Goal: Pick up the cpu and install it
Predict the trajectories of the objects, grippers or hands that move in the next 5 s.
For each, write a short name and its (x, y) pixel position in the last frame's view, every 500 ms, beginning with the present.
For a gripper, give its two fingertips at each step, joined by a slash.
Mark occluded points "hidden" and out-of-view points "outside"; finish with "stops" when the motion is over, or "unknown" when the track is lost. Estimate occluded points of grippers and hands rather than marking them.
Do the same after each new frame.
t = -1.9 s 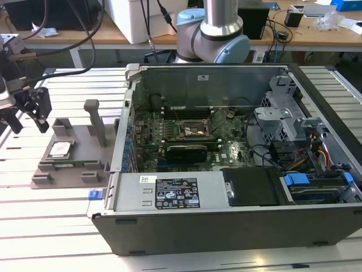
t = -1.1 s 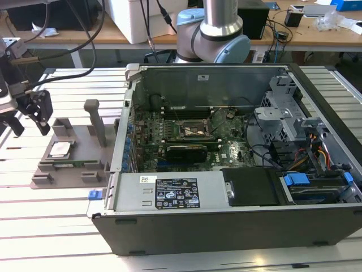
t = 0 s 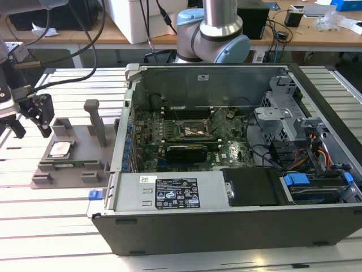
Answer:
gripper: (46, 135)/(22, 135) (48, 139)/(25, 139) (50, 142)/(27, 142) (51, 144)/(28, 144) (52, 145)/(30, 145) (56, 143)/(33, 144) (58, 143)/(36, 145) (62, 144)/(39, 146) (64, 144)/(42, 147) (66, 146)/(45, 149) (69, 147)/(47, 150)

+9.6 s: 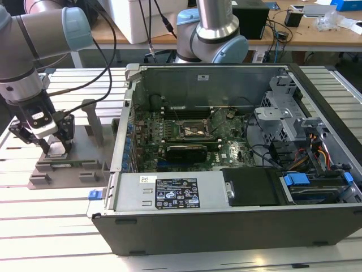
silver CPU chip: (57, 149) (56, 147) (54, 145) (53, 143) (52, 141) (51, 140) (50, 138) (48, 136) (47, 135) (46, 133) (45, 131)
gripper: (66, 149)/(47, 151) (65, 147)/(46, 149) (64, 145)/(45, 147) (63, 144)/(44, 146) (62, 142)/(42, 144) (61, 139)/(41, 142) (60, 138)/(40, 140) (59, 136)/(39, 138) (58, 134)/(38, 136) (57, 132)/(37, 134) (56, 130)/(35, 132)

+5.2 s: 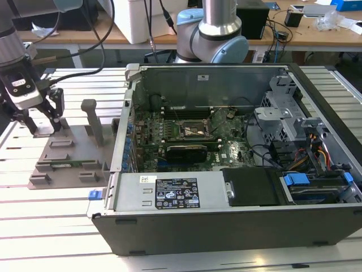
silver CPU chip: (45, 130) (43, 128) (42, 126) (41, 124) (40, 121) (38, 119) (37, 117) (36, 115) (35, 113) (34, 111) (32, 109)
gripper: (56, 129)/(35, 131) (55, 128)/(34, 130) (54, 125)/(33, 127) (53, 123)/(32, 125) (51, 121)/(30, 123) (50, 119)/(29, 121) (49, 117)/(28, 119) (48, 115)/(27, 117) (48, 113)/(25, 115) (46, 111)/(24, 113) (45, 108)/(22, 110)

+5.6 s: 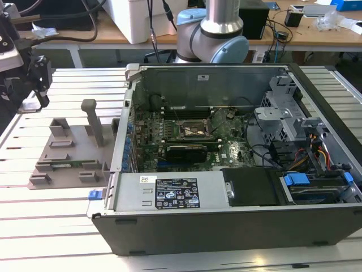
silver CPU chip: (30, 105) (28, 102) (26, 98) (24, 95) (23, 91) (21, 88) (19, 85) (16, 82) (15, 79) (16, 77) (21, 77)
gripper: (43, 105)/(20, 107) (42, 101)/(18, 103) (40, 99)/(17, 101) (39, 96)/(15, 98) (37, 92)/(13, 94) (35, 89)/(11, 90) (34, 85)/(9, 87) (32, 82)/(7, 84) (31, 77)/(6, 79) stops

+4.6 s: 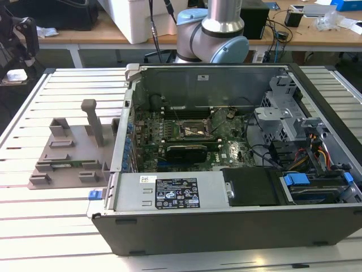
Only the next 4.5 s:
silver CPU chip: (16, 77) (22, 77) (28, 77) (34, 77) (42, 76) (50, 76) (61, 76) (69, 76) (79, 76) (90, 75)
gripper: (31, 77)/(6, 79) (33, 77)/(8, 79) (41, 77)/(16, 79) (49, 77)/(24, 79) (58, 77)/(33, 79) (65, 77)/(41, 79) (77, 77)/(53, 79) (85, 77)/(61, 79) (91, 77)/(67, 79) (102, 77)/(78, 79)

